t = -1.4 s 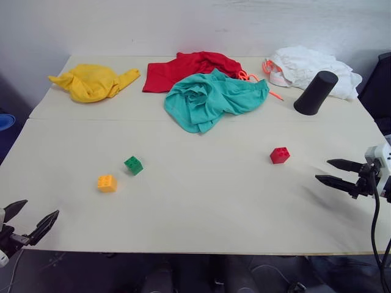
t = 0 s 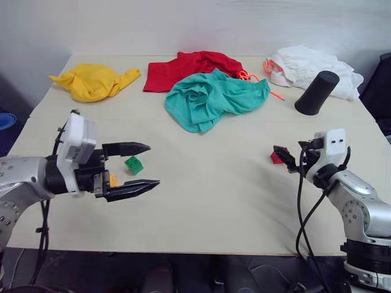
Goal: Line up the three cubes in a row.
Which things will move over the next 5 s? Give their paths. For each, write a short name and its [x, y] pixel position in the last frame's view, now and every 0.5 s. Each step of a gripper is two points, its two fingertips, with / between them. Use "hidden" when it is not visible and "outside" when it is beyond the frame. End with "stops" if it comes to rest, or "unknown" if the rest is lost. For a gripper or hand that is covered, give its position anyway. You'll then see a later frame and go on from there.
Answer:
red toy cube: [280, 155] [279, 155] [246, 166] [220, 201] stops
green toy cube: [133, 165] [133, 165] [133, 165] [133, 165] [133, 165] [133, 165] [133, 165] [133, 165] [133, 165] [167, 176] [176, 206]
left gripper: [151, 148]/[160, 182] [168, 141]/[175, 179] [172, 152]/[176, 189] [170, 168]/[171, 207] [148, 172]/[156, 204] [67, 191]/[93, 208] [110, 151]/[129, 167] [131, 153]/[147, 168] [134, 158]/[146, 168] [175, 170]/[180, 187] [185, 201]/[184, 217]
right gripper: [298, 142]/[274, 146] [289, 150]/[269, 153] [249, 158]/[241, 170] [215, 193]/[217, 209] [214, 181]/[218, 212] [230, 156]/[231, 184] [221, 152]/[222, 184] [218, 151]/[217, 184] [218, 153]/[216, 185] [229, 173]/[232, 207] [236, 178]/[241, 212]

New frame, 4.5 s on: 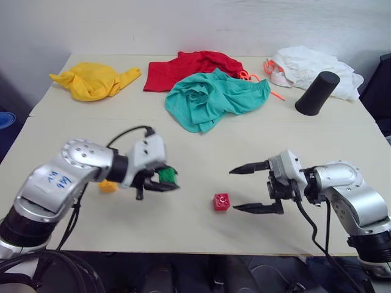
green toy cube: [167, 176] [176, 206] [180, 202] stops
yellow toy cube: [107, 183] hidden hidden hidden hidden [107, 183] [107, 183] [106, 183] [116, 194] [137, 201] [144, 200]
left gripper: [175, 170]/[180, 187] [185, 201]/[184, 217] [188, 196]/[188, 213] [189, 189]/[190, 211] [104, 191]/[121, 213] [53, 190]/[78, 212] [86, 173]/[96, 198] [108, 173]/[111, 192] [126, 188]/[126, 204] [147, 196]/[144, 211] [153, 195]/[151, 209]
right gripper: [229, 173]/[232, 207] [236, 178]/[241, 212] [236, 175]/[240, 209] [236, 172]/[239, 206] [224, 160]/[230, 194] [216, 153]/[224, 186] [220, 157]/[225, 191] [222, 158]/[225, 191] [225, 162]/[229, 196] [228, 169]/[234, 203] [228, 170]/[233, 204]

